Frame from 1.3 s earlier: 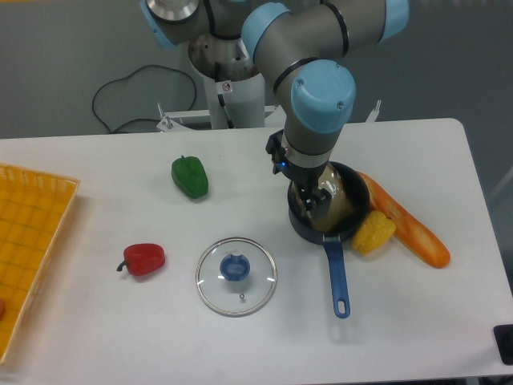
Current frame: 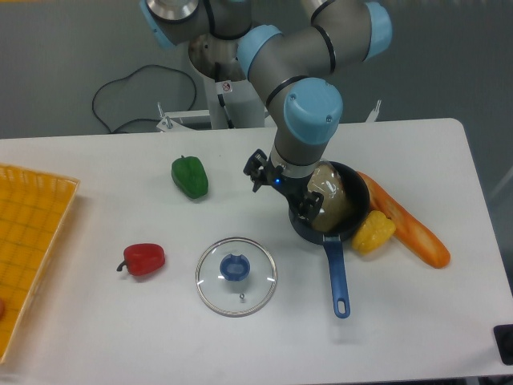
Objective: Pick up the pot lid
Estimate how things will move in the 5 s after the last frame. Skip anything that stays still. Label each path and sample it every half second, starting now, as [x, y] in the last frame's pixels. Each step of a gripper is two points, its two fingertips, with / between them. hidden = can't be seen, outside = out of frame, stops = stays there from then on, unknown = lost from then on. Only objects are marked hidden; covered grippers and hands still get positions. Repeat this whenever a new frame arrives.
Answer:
gripper: [293, 216]/[256, 190] [285, 231]/[240, 218] [276, 253]/[229, 249] [262, 267]/[217, 266] [256, 274]/[213, 273] [258, 273]/[215, 272] [258, 269]/[216, 268] [257, 269]/[215, 268] [257, 270]/[215, 269] [257, 270]/[216, 270] [252, 272]/[219, 271]

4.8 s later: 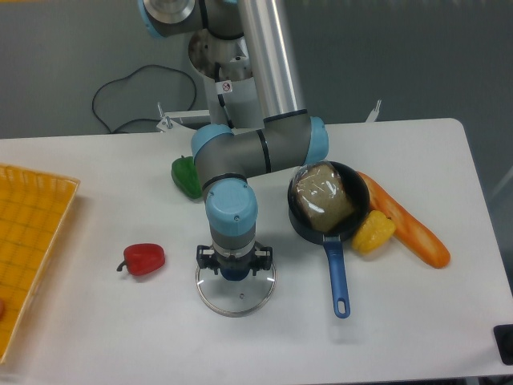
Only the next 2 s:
glass pot lid with blue knob: [236, 277] [236, 278] [237, 278] [237, 269] [236, 265]
gripper: [254, 271]/[218, 270] [251, 273]/[222, 273] [251, 275]/[222, 271] [249, 270]/[222, 258] [246, 267]/[223, 251]

